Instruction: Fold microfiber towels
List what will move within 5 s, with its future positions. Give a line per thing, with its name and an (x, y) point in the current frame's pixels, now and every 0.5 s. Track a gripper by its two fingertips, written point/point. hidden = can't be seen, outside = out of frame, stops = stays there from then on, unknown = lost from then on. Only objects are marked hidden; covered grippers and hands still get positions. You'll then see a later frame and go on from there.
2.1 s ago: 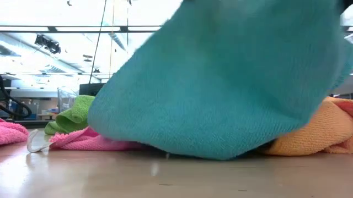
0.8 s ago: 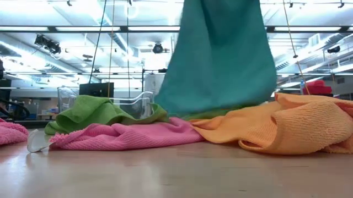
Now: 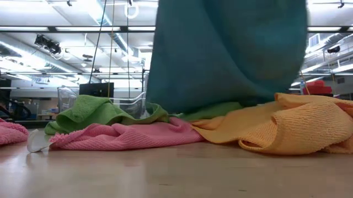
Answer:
teal microfiber towel: (223, 52) (232, 52) (221, 55) (207, 105) (213, 110) (215, 113) stops
robot's left gripper: outside outside outside (144, 35)/(143, 35) (141, 87)/(140, 88) (138, 93)/(137, 94) (139, 95)/(139, 96) (138, 96)/(137, 99) (141, 82)/(132, 84) (138, 87)/(114, 97) (138, 103)/(114, 114)
robot's right gripper: outside outside outside (300, 67)/(300, 67) (267, 92)/(267, 92) (254, 94)/(253, 94) (252, 95)/(251, 95) (255, 97)/(249, 95) (248, 68)/(240, 66) (245, 49)/(234, 52) (252, 33)/(240, 40)

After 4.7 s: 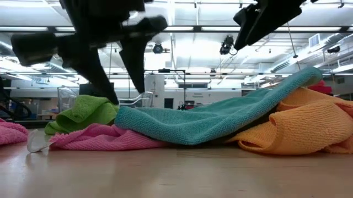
teal microfiber towel: (215, 115) (215, 115) (215, 115) (215, 115) (215, 116) (215, 117) (215, 117) (208, 112) (199, 106) (163, 98) (143, 95)
robot's left gripper: (141, 94)/(117, 105) (142, 101)/(120, 112) (143, 110)/(123, 121) (140, 105)/(127, 114) (133, 110)/(120, 117) (132, 116)/(122, 122) (129, 122)/(123, 126) (126, 114)/(124, 115) (97, 91)/(96, 91) (63, 52)/(62, 51) (68, 29)/(67, 28)
robot's right gripper: (248, 44)/(237, 49) (252, 33)/(240, 39) (252, 33)/(240, 40) (252, 33)/(240, 40) (252, 33)/(240, 40) (251, 33)/(240, 39) (251, 33)/(240, 39) (251, 33)/(240, 39) (251, 58)/(239, 63) (230, 82)/(221, 85) (212, 125)/(203, 123)

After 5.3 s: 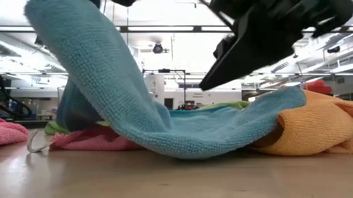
teal microfiber towel: (152, 102) (168, 111) (189, 113) (193, 119) (193, 123) (193, 126) (193, 126) (193, 127) (193, 125) (193, 120) (199, 120)
robot's left gripper: (92, 32)/(87, 31) (124, 79)/(122, 79) (171, 68)/(169, 68) (184, 99)/(181, 100) (191, 122)/(187, 124) (175, 87)/(160, 90) (135, 67)/(107, 74) (132, 89)/(109, 103) (119, 101)/(101, 113) (109, 100)/(107, 101) (134, 84)/(130, 86)
robot's right gripper: (210, 83)/(201, 88) (232, 33)/(221, 49) (249, 34)/(240, 50) (253, 31)/(247, 50) (254, 23)/(248, 44) (251, 28)/(246, 46) (227, 38)/(227, 50) (216, 31)/(217, 45) (218, 29)/(219, 44) (219, 29)/(219, 44) (219, 26)/(219, 43)

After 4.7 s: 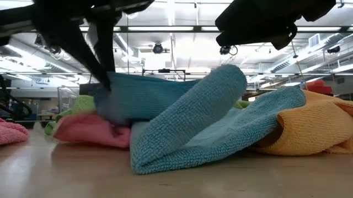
teal microfiber towel: (193, 117) (203, 122) (209, 125) (209, 129) (208, 131) (208, 131) (208, 131) (208, 131) (208, 131) (207, 130) (204, 128)
robot's left gripper: (115, 88)/(113, 89) (155, 82)/(152, 84) (184, 86)/(181, 87) (181, 94)/(175, 97) (189, 84)/(171, 94) (146, 89)/(133, 92) (135, 97)/(126, 97) (133, 99)/(124, 98) (140, 111)/(133, 111) (142, 105)/(140, 105) (153, 102)/(148, 103)
robot's right gripper: (218, 27)/(219, 43) (219, 26)/(219, 43) (226, 20)/(225, 41) (229, 21)/(228, 41) (230, 23)/(228, 43) (232, 22)/(229, 42) (230, 22)/(228, 41) (229, 20)/(227, 39) (228, 17)/(226, 37) (230, 14)/(227, 36) (231, 21)/(225, 43)

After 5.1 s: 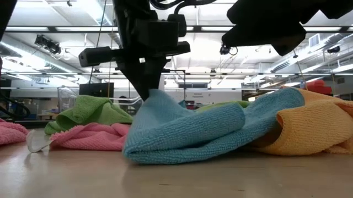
teal microfiber towel: (203, 128) (203, 129) (203, 129) (203, 129) (203, 129) (203, 129) (203, 129) (201, 130) (199, 131) (191, 122) (187, 110)
robot's left gripper: (154, 102)/(147, 103) (158, 90)/(137, 98) (171, 95)/(156, 100) (189, 90)/(180, 91) (157, 80)/(129, 79) (116, 80)/(70, 88) (134, 111)/(114, 122) (160, 127)/(127, 151) (159, 135)/(146, 146) (119, 122)/(112, 125) (139, 90)/(135, 91)
robot's right gripper: (230, 20)/(225, 42) (233, 22)/(227, 44) (233, 23)/(226, 44) (241, 44)/(235, 60) (242, 17)/(231, 42) (208, 12)/(200, 47) outside outside outside (171, 31)/(185, 49) (143, 39)/(166, 53)

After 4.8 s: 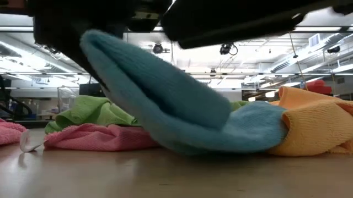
teal microfiber towel: (185, 109) (190, 111) (196, 111) (165, 111) (146, 114) (148, 119) (140, 135) (143, 143) (149, 149) (148, 150) (141, 148)
robot's left gripper: (127, 88)/(122, 89) (146, 93)/(142, 93) (167, 76)/(165, 76) (96, 89)/(90, 89) (86, 91)/(80, 91) (99, 92)/(84, 93) (96, 91)/(66, 101) (86, 109)/(58, 122) (88, 112)/(66, 128) (96, 134)/(75, 151) (88, 145)/(82, 150)
robot's right gripper: (165, 36)/(178, 45) (136, 16)/(167, 36) (132, 36)/(167, 52) (191, 36)/(202, 47) (144, 119)/(160, 114) (174, 157)/(179, 141) (171, 157)/(177, 142) (178, 161)/(183, 146) (176, 160)/(181, 145) (175, 159)/(181, 144) (183, 151)/(186, 137)

